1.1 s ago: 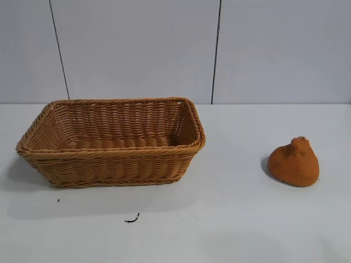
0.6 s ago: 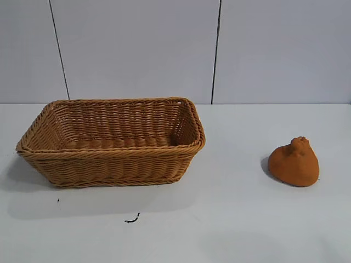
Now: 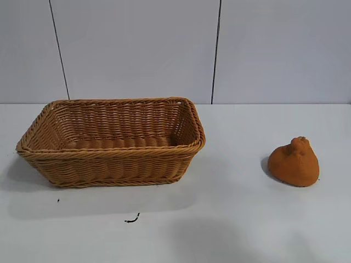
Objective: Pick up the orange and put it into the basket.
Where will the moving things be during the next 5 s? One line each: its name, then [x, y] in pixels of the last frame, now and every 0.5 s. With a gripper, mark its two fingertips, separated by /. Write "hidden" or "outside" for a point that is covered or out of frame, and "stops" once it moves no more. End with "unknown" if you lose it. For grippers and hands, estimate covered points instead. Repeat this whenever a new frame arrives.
orange: [294, 163] [294, 163] [294, 163] [294, 163] [294, 146] [291, 97] [238, 71] [158, 73] [122, 102] [126, 142] [125, 148]
black robot gripper: outside outside [295, 82]/[340, 92] [270, 153]/[320, 161] [286, 145]/[312, 144] [289, 96]/[307, 88] [237, 69]/[254, 61] [157, 72]/[174, 63] [122, 103]/[137, 95] [121, 124]/[146, 117] [123, 84]/[175, 81]

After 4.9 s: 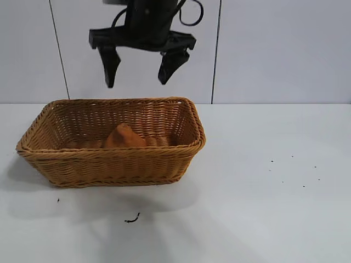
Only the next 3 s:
black robot gripper: [110, 87]/[163, 84] [190, 68]/[236, 65] [255, 61]/[302, 64] [280, 74]/[335, 76] outside outside outside

